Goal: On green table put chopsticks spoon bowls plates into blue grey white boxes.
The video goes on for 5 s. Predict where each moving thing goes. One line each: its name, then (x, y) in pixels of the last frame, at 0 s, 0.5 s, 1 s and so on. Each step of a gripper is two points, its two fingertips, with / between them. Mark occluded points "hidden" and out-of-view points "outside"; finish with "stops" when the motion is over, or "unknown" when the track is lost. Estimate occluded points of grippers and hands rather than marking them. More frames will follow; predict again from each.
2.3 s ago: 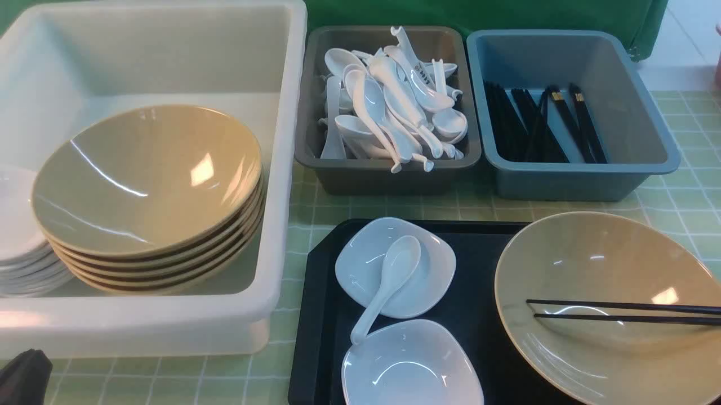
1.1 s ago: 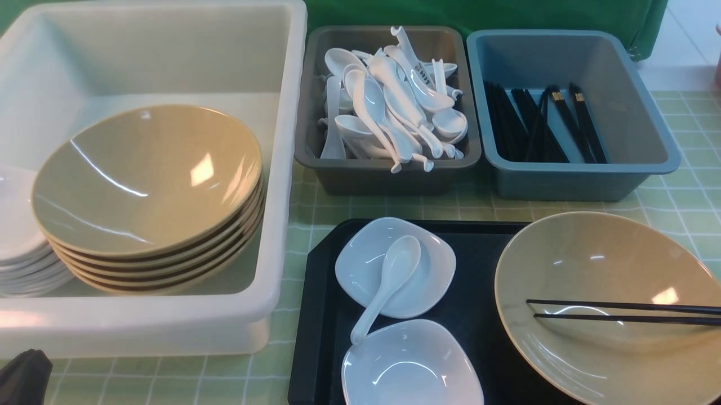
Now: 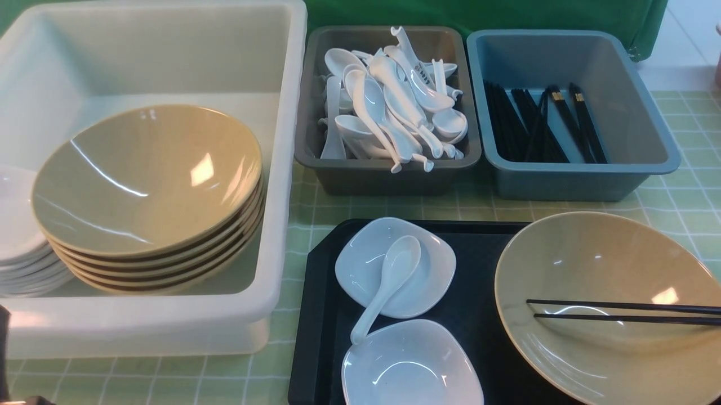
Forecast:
black chopstick: (633, 306) (633, 306) (633, 306) (633, 306) (633, 306) (633, 306) (633, 306) (635, 304) (626, 259) (589, 144) (563, 94)
black chopstick: (636, 318) (636, 318) (636, 318) (636, 318) (636, 318) (636, 318) (636, 318) (639, 311) (630, 264) (590, 149) (557, 99)
robot's left gripper: (10, 314)/(10, 314) outside outside outside (238, 234)/(238, 234) (263, 254)/(263, 254) (263, 260)/(264, 261) (264, 262)/(264, 262) (265, 257)/(265, 257) (309, 253)/(309, 253) (351, 238)/(351, 238)
robot's right gripper: outside outside outside outside (625, 239)/(643, 220) (630, 300)/(640, 261) (628, 323)/(635, 285) (653, 308)/(654, 303) (639, 262)/(640, 257) (564, 135)/(567, 133) (558, 51)/(561, 53)

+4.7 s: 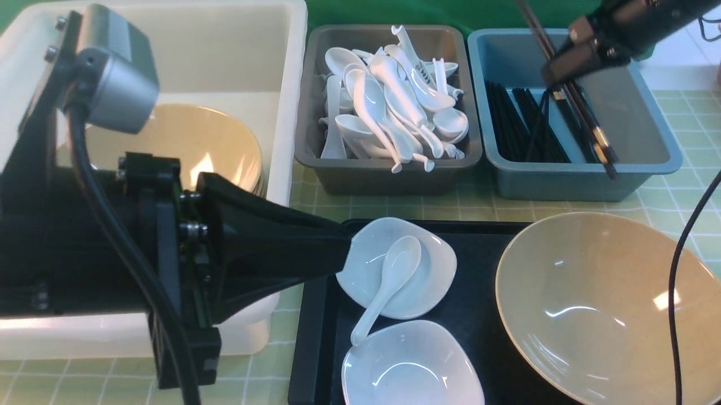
black chopstick: (569, 85) (558, 100) (548, 114) (540, 126) hidden (540, 126) (540, 126) (540, 126) hidden hidden (540, 126)
black chopstick: (567, 92) (550, 104) (534, 116) (520, 126) hidden (520, 126) (520, 126) (520, 126) hidden hidden (520, 126)
white soup spoon: (390, 282) (390, 282) (390, 282) (390, 282) (390, 282) (390, 282) (388, 283) (385, 286) (379, 284) (376, 282) (372, 262)
robot's left gripper: (340, 256)/(340, 256) (334, 179)/(334, 179) (318, 201)/(318, 201) (211, 243)/(211, 243) (159, 237)/(159, 238) (170, 240)/(170, 240) stops
robot's right gripper: (553, 67)/(556, 67) (550, 88)/(553, 90) (558, 73)/(579, 83) (508, 101)/(543, 99) (350, 303)/(396, 302) (340, 288)/(386, 307) (337, 285)/(371, 301) (354, 299)/(359, 301) (338, 277)/(347, 281) (332, 293)/(369, 308) (343, 305)/(360, 313)

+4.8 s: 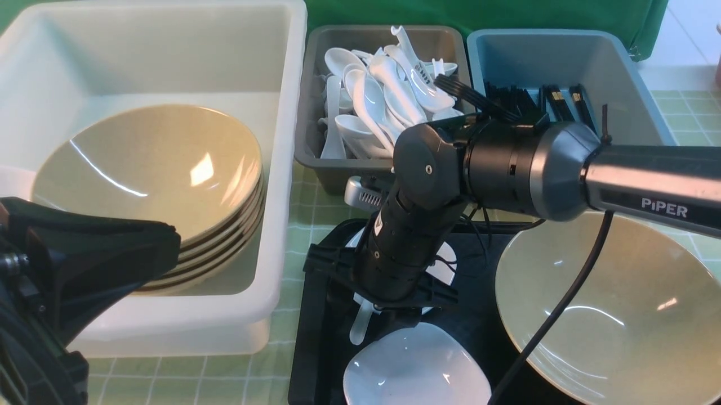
white soup spoon: (376, 282) (365, 231) (370, 144) (385, 72) (381, 90) (385, 95) (389, 99) (389, 99) (389, 99) (389, 99) hidden
large tan bowl: (616, 314) (616, 314) (616, 314) (616, 314) (616, 314) (616, 314) (616, 314) (616, 314) (616, 314) (606, 290) (437, 195)
robot's left gripper: (171, 244)/(172, 244) (171, 244)/(172, 244) (171, 241)/(171, 241) (170, 227)/(170, 227) (172, 232)/(173, 232) (270, 223)/(270, 223) (381, 247)/(405, 260) (480, 250)/(520, 267) (505, 277)/(540, 289) (529, 274)/(530, 275) (407, 57)/(409, 57)
robot's right gripper: (334, 302)/(368, 316) (349, 301)/(362, 306) (362, 161)/(376, 165) (389, 103)/(400, 104) (390, 79)/(424, 78) outside (664, 298)/(666, 296) (712, 374)/(713, 373) outside outside (693, 187)/(695, 185)

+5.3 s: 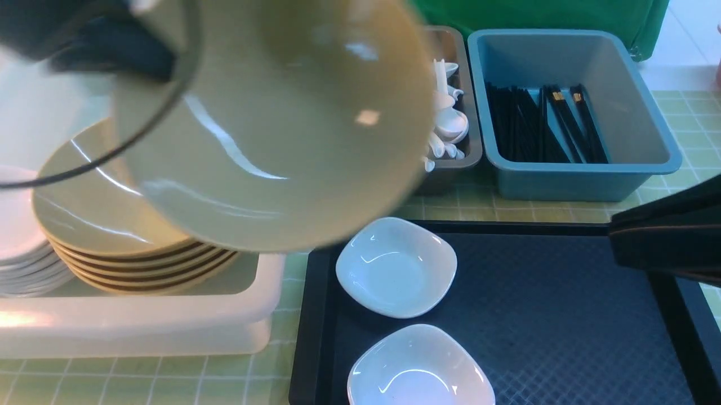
large tan bowl: (274, 113) (121, 141) (126, 153) (132, 165) (135, 172) stops
small white dish: (395, 268) (395, 268) (395, 268) (395, 268) (395, 268) (395, 268) (395, 268) (397, 265) (402, 251) (499, 252) (564, 344)
robot's left gripper: (171, 78)/(173, 77) (44, 175)/(45, 174) (68, 198)/(70, 196) (57, 214)/(85, 185) (15, 199)/(66, 159) (134, 154)/(191, 151) (259, 249)/(293, 267) (265, 254)/(293, 268) (266, 255)/(292, 268) (266, 256)/(293, 269) (277, 241)/(303, 254)
robot's right gripper: (619, 194)/(621, 190) (515, 265)/(516, 258) (498, 276)/(500, 268) (501, 291)/(502, 282) (501, 287)/(503, 277) (509, 232)/(523, 232) (458, 253)/(482, 262) (444, 254)/(463, 266) (457, 240)/(460, 242) (578, 231)/(581, 233) (632, 334)/(639, 339)

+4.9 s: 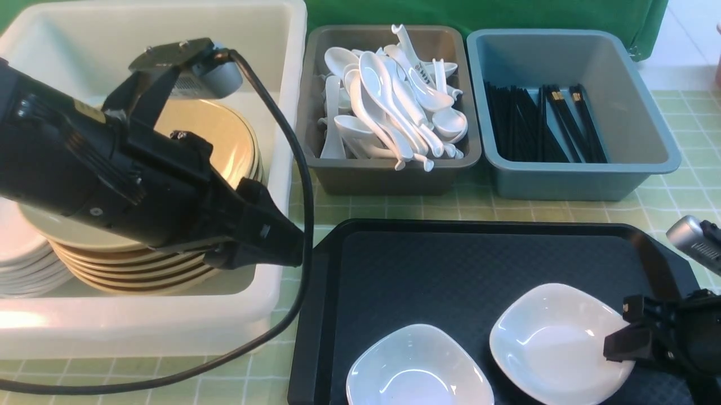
small white dish: (562, 344) (571, 342) (571, 342) (571, 342) (532, 287) (436, 150) (358, 40) hidden (0, 206) stops
robot's left gripper: (276, 244)/(302, 256) (286, 180)/(313, 191) (404, 211)/(432, 226) (510, 275)/(554, 305) (542, 328)/(558, 340) (542, 239)/(543, 239) (201, 25)/(203, 25) outside outside outside outside
robot's right gripper: (629, 336)/(634, 339) (619, 311)/(657, 328) (635, 314)/(681, 311) outside outside (713, 294)/(715, 292) (570, 208)/(572, 205) (390, 347)/(391, 341) (397, 328)/(399, 321) (399, 325)/(401, 319) (476, 249)/(480, 245)

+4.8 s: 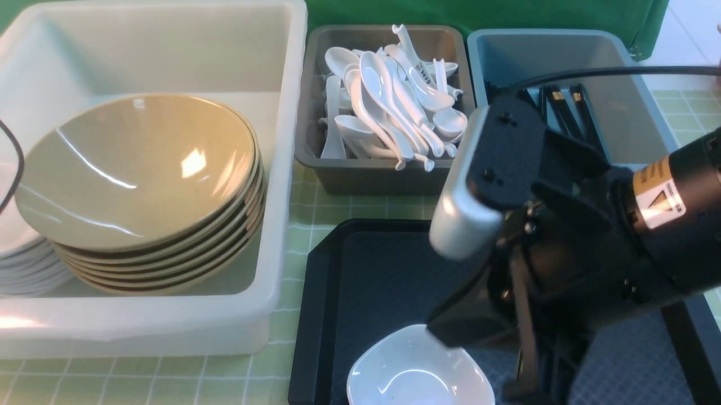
small white dish: (420, 380) (420, 380) (420, 380) (420, 380) (420, 380) (420, 382) (417, 306) (185, 186) (0, 147) (0, 201) (2, 204)
robot's left gripper: outside outside/(76, 111) (254, 219)/(284, 245) (271, 277)/(301, 296) (372, 307)/(410, 340) (401, 363)/(426, 389) (394, 285)/(395, 285) (78, 34)/(80, 34) outside outside outside
robot's right gripper: (422, 300)/(425, 294) (533, 269)/(546, 263) (463, 348)/(486, 336) (469, 342)/(491, 331) (508, 318)/(527, 293) (564, 356)/(581, 325) (563, 337)/(583, 307) (538, 288)/(554, 265) (509, 266)/(510, 264) (479, 220)/(480, 218) (472, 194)/(473, 190)

